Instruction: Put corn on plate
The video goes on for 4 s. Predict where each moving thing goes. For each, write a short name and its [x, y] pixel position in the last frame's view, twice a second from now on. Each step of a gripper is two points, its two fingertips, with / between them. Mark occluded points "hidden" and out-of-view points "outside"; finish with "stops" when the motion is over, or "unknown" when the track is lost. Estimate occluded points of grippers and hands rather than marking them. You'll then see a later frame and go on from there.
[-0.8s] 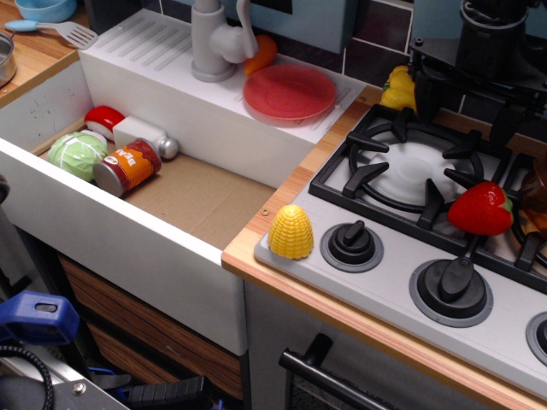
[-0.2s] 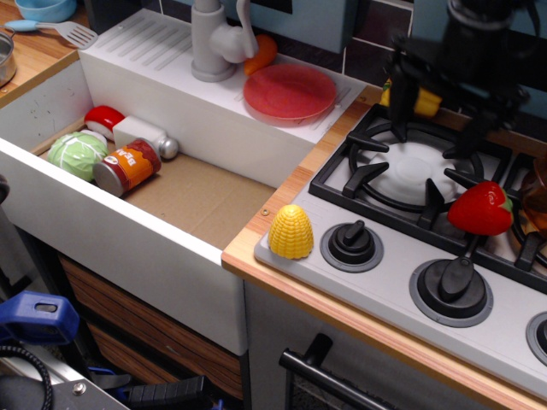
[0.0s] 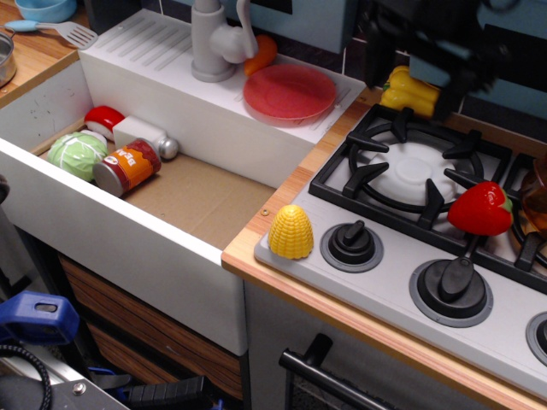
yellow toy corn: [291, 232] [291, 232] [291, 232] [291, 232] [291, 232] [290, 233] [290, 235] [285, 193] [285, 109]
black robot gripper: [372, 87]/[439, 121] [299, 133]/[367, 170] [269, 165]/[334, 201] [265, 186]/[328, 219] [267, 202]/[327, 234] [259, 226]/[317, 256] [263, 241]/[309, 264] [260, 196]/[303, 220] [263, 111]/[300, 134]

